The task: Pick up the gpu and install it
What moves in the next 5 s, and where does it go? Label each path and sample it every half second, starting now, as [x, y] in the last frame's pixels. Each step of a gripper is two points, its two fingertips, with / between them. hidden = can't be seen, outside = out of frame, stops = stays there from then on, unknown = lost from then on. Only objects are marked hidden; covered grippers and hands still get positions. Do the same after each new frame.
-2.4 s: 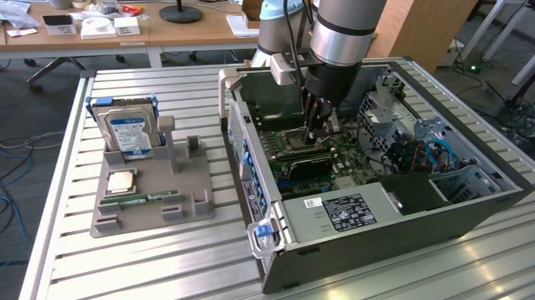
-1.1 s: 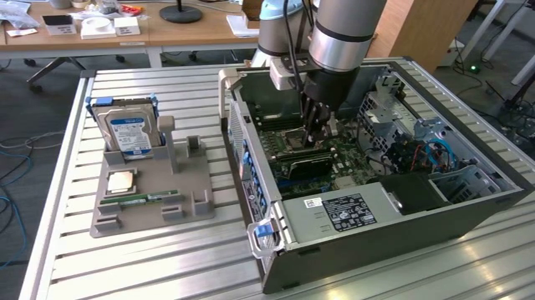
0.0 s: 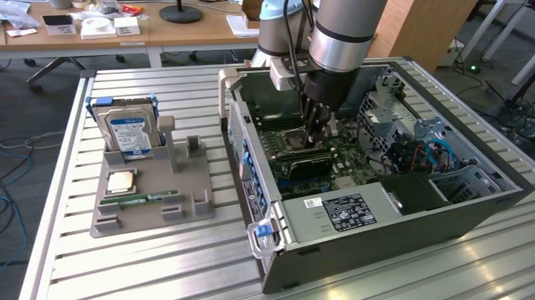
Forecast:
gripper: [307, 143]/[307, 143] [307, 143]/[307, 143] [307, 144]/[307, 144] [306, 145]/[307, 145] [305, 146]/[306, 146] [304, 148]/[305, 148] [304, 150]/[304, 150] stops

